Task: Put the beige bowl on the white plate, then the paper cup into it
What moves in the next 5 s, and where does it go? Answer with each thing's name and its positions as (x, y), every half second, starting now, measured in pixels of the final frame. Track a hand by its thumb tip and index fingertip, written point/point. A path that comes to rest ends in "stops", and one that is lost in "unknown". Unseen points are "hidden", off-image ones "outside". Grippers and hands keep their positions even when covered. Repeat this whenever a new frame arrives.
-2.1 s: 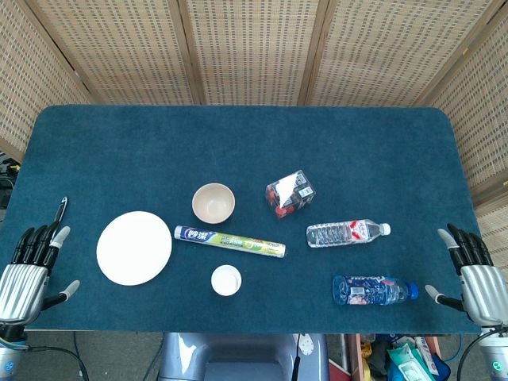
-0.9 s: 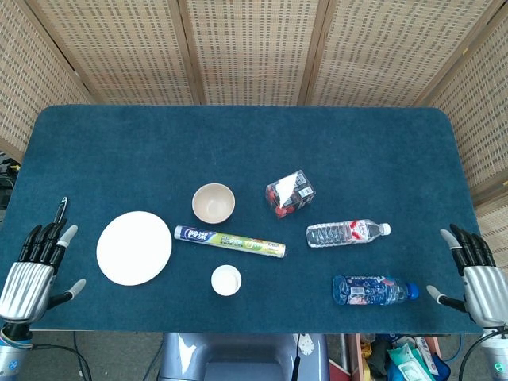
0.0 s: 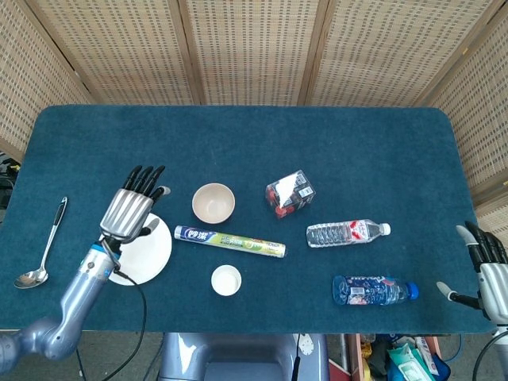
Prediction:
beige bowl: (214, 203) (214, 203) (214, 203) (213, 203) (206, 199) (180, 209) (139, 240) (131, 245) stops
left robot hand: (157, 221)/(168, 190) (178, 222)/(190, 196) (189, 222)/(200, 199) (196, 219)/(207, 202) (193, 216)/(202, 200) (167, 229)/(175, 211) (125, 258)/(134, 241) (117, 265)/(126, 247) (120, 266)/(129, 244) (119, 269)/(130, 234) (124, 264)/(139, 223)
right robot hand: (439, 284)/(458, 227) (444, 281)/(466, 225) (448, 280)/(472, 224) (451, 279)/(477, 222) (450, 279)/(476, 223) (450, 280)/(475, 224) (448, 282)/(472, 226) stops

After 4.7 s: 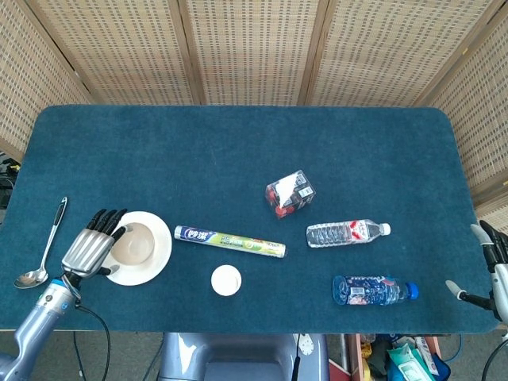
white paper cup: (226, 280) (226, 280) (226, 280) (226, 280) (225, 278) (212, 262) (168, 232) (133, 232) (123, 241) (127, 245) (129, 245)
left robot hand: (118, 268)/(131, 229) (129, 262)/(144, 220) (167, 277)/(184, 246) (201, 289)/(219, 267) (212, 287)/(228, 267) (199, 276)/(212, 258) (155, 249)/(166, 228) (121, 250)/(130, 228) (112, 258)/(121, 236) (117, 261)/(126, 241) (120, 258)/(129, 234)
right robot hand: (448, 283)/(472, 226) (446, 283)/(471, 227) (451, 283)/(478, 227) (455, 282)/(484, 226) (457, 281)/(488, 225) (458, 281)/(488, 225) (456, 281)/(486, 226) stops

